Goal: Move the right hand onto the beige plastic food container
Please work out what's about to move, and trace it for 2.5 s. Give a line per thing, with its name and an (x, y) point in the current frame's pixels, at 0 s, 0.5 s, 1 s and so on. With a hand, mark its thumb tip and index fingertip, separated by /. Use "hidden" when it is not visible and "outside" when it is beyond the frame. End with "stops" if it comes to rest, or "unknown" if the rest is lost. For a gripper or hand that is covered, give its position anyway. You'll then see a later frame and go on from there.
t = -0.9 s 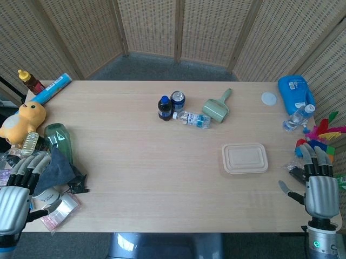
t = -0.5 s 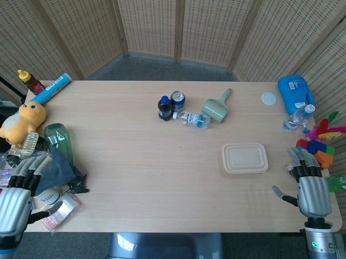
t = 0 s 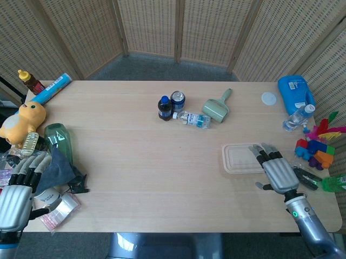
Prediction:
right robot hand: (256, 183)/(249, 147) (251, 169)/(242, 137) (254, 175)/(242, 142) (251, 171)/(239, 137) (250, 170)/(239, 140) (253, 167)/(247, 142)

